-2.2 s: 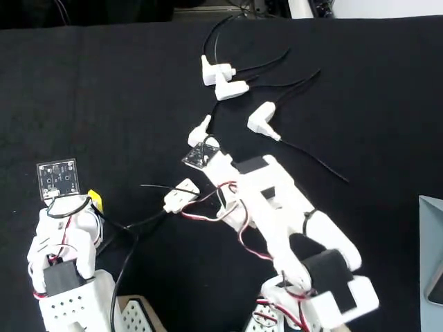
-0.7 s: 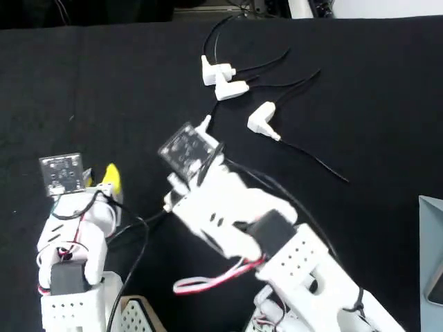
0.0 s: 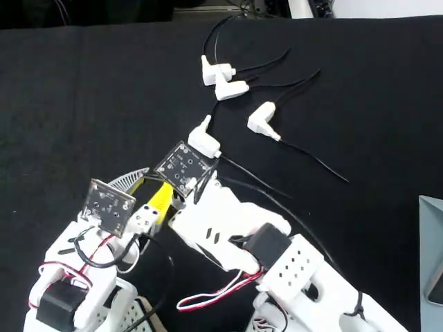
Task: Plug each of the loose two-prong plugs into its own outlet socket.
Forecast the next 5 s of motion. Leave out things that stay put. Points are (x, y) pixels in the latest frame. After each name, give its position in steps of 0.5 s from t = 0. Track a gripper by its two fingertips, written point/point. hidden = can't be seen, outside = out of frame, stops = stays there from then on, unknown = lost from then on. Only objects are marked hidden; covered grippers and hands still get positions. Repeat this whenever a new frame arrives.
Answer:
left gripper: (168, 182)/(149, 169) (111, 165)/(90, 169) (105, 168)/(85, 173) (100, 171)/(82, 176) (100, 171)/(82, 176) (101, 172)/(82, 177) (133, 174)/(115, 173) (164, 177)/(148, 169) (171, 173)/(154, 165) (139, 162)/(120, 162) (121, 158)/(100, 161)
right gripper: (176, 203)/(191, 188) (182, 199)/(198, 185) (184, 200)/(197, 186) (185, 201)/(196, 187) (184, 199)/(193, 185) (187, 202)/(196, 188) (187, 203)/(197, 189) (186, 205)/(198, 191) (188, 205)/(202, 191) (192, 203)/(209, 190) (194, 202)/(211, 189)

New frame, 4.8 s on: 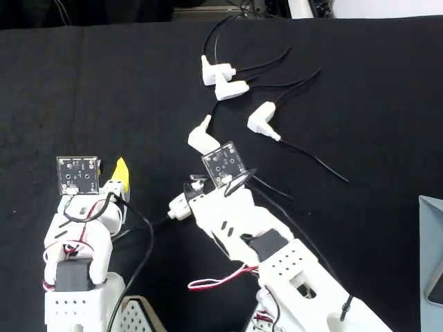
white plug with black cables: (187, 202) (188, 202) (188, 202) (188, 202) (187, 203) (185, 207) (182, 211) (181, 214) (182, 218) stops
left gripper: (121, 158)/(100, 161) (121, 158)/(100, 161) (119, 158)/(98, 161) (117, 158)/(96, 162) (117, 158)/(97, 162) (127, 160)/(107, 164) (136, 162)/(117, 166) (144, 164)/(126, 168) (146, 165)/(129, 170) stops
right gripper: (193, 202)/(212, 190) (195, 203)/(210, 188) (194, 204)/(207, 189) (193, 205)/(204, 190) (192, 206)/(201, 192) (190, 210)/(199, 195) (188, 213)/(197, 198) (187, 217)/(195, 202) (186, 221)/(195, 206) stops

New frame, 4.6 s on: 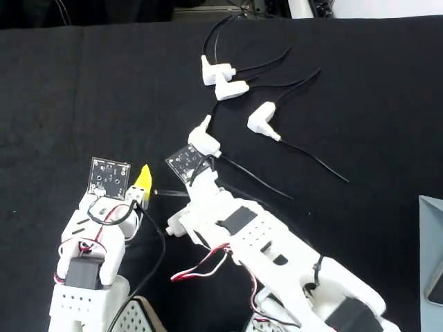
white plug with black cables: (184, 219) (184, 218) (184, 218) (183, 216) (182, 213) (198, 155) (214, 169) stops
left gripper: (147, 165)/(129, 170) (147, 165)/(129, 170) (147, 165)/(129, 170) (147, 165)/(129, 170) (147, 165)/(129, 170) (141, 165)/(124, 169) (141, 165)/(124, 169) (136, 161)/(119, 161) (120, 182)/(107, 183) (93, 194)/(84, 196) (95, 201)/(87, 203)
right gripper: (188, 222)/(197, 207) (189, 220)/(198, 205) (190, 219)/(199, 203) (188, 218)/(197, 203) (186, 214)/(195, 200) (203, 158)/(213, 145) (217, 169)/(230, 155) (245, 175)/(263, 166) (252, 192)/(268, 187) (253, 201)/(264, 198) (255, 212)/(266, 209)

